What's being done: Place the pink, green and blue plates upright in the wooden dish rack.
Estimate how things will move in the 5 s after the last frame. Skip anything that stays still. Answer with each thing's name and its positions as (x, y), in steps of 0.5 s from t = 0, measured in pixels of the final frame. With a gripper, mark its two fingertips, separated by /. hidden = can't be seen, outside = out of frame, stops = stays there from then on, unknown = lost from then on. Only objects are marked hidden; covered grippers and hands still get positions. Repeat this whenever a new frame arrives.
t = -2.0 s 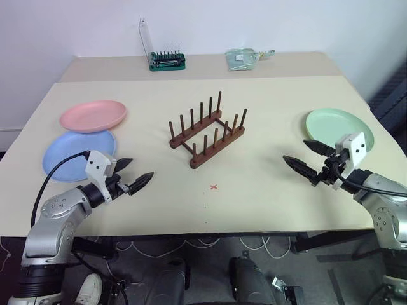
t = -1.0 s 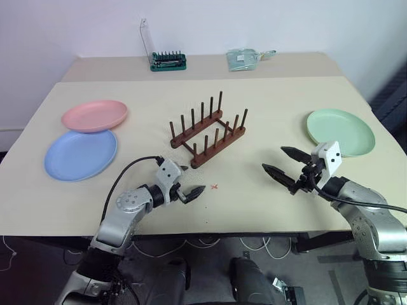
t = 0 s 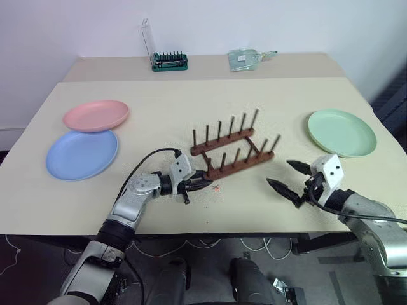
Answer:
wooden dish rack: (233, 149) (242, 156) (246, 156) (243, 147) (240, 139) stops
pink plate: (94, 116) (94, 116) (94, 116) (94, 116) (94, 116) (95, 115) (95, 113) (96, 110) (100, 109) stops
left gripper: (209, 173)/(213, 181) (209, 167)/(214, 189) (207, 193)/(208, 197) (215, 172)/(216, 176) (182, 150)/(191, 156) (133, 133)/(150, 142) (105, 124)/(117, 132) (77, 115)/(83, 123) (77, 95)/(81, 101) (78, 115)/(82, 121) (86, 119)/(89, 124)
right gripper: (286, 161)/(266, 178) (287, 172)/(268, 190) (275, 184)/(273, 186) (270, 168)/(267, 170) (266, 162)/(260, 171) (260, 160)/(249, 181) (257, 156)/(244, 180) (253, 152)/(239, 179) (247, 131)/(233, 162) (246, 135)/(233, 166) (248, 138)/(234, 168)

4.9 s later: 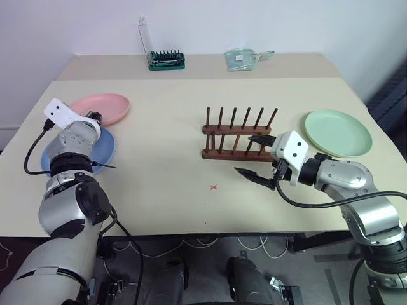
pink plate: (99, 109) (106, 105) (187, 46) (239, 47) (244, 52) (272, 46) (290, 53) (288, 81) (286, 105) (283, 115) (279, 115)
left gripper: (86, 119)/(89, 124) (86, 119)/(88, 123) (153, 59)/(156, 61) (196, 57)/(200, 59) (201, 66)/(205, 68) (138, 45)/(150, 37) (137, 81)/(156, 85) (178, 134)/(190, 147) (194, 154)/(203, 171) (192, 154)/(201, 170) (203, 159)/(212, 175)
right gripper: (248, 138)/(234, 168) (248, 137)/(234, 167) (236, 92)/(224, 129) (237, 80)/(230, 115) (234, 92)/(235, 105) (259, 81)/(256, 87) (291, 73)/(277, 76) (289, 86)/(284, 88) (301, 92)/(294, 93) (333, 81)/(313, 80) (337, 139)/(321, 147)

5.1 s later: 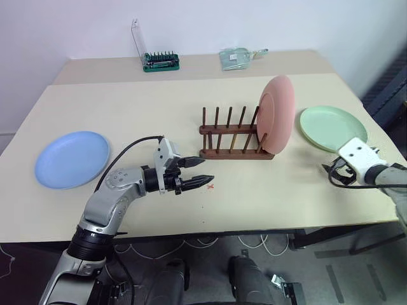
green plate: (333, 130) (349, 124) hidden (252, 56) (249, 83) (250, 102) (250, 116) stops
blue plate: (76, 156) (76, 156) (76, 156) (76, 156) (76, 156) (76, 156) (76, 156) (76, 156) (76, 156) (74, 156) (101, 106)
left gripper: (205, 160)/(214, 177) (207, 159)/(216, 177) (207, 159)/(216, 177) (205, 159)/(214, 176) (204, 159)/(214, 175) (204, 158)/(213, 175) (203, 158)/(213, 174) (119, 149)/(136, 152) (35, 140)/(58, 130) (44, 161)/(48, 164) (66, 114)/(67, 118)
right gripper: (337, 154)/(322, 165) (337, 146)/(331, 153) (377, 28)/(369, 33) (287, 62)/(281, 64) (255, 87)/(252, 88) (253, 94)/(250, 96) (251, 99)/(248, 100) (234, 102)/(228, 120) (216, 104)/(208, 139) (214, 108)/(205, 144) (215, 104)/(206, 140)

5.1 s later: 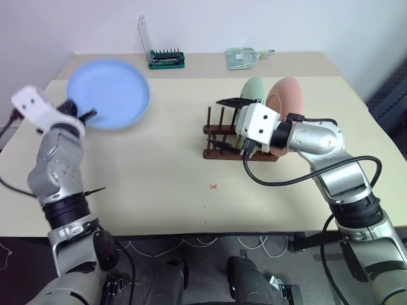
pink plate: (282, 116) (282, 116) (282, 116) (280, 116) (277, 115) (275, 114) stops
blue plate: (108, 94) (181, 43) (204, 48) (200, 43) (194, 37) (201, 57) (208, 77) (211, 89) (210, 98) (209, 108) (209, 115)
left gripper: (70, 100)/(72, 104) (132, 34)/(136, 36) (147, 34)/(158, 31) (111, 46)/(136, 42) (78, 72)/(108, 77) (110, 100)/(135, 109) (142, 129)/(161, 141) (156, 140)/(173, 153) stops
right gripper: (216, 102)/(206, 139) (205, 64)/(197, 105) (199, 86)/(199, 107) (194, 82)/(192, 89) (190, 64)/(182, 70) (196, 68)/(190, 71) (203, 72)/(199, 73) (206, 73)/(203, 74) (206, 76)/(202, 77) (206, 78)/(200, 80) (207, 70)/(195, 72)

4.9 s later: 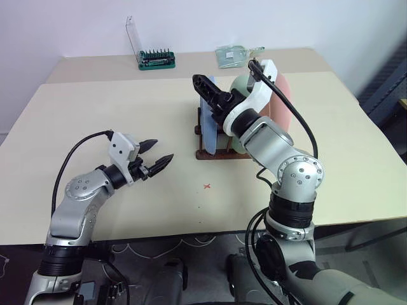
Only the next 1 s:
left gripper: (158, 140)/(174, 154) (158, 141)/(175, 155) (137, 148)/(154, 160)
right gripper: (202, 76)/(193, 76) (231, 48)/(201, 54) (327, 114)/(303, 133)

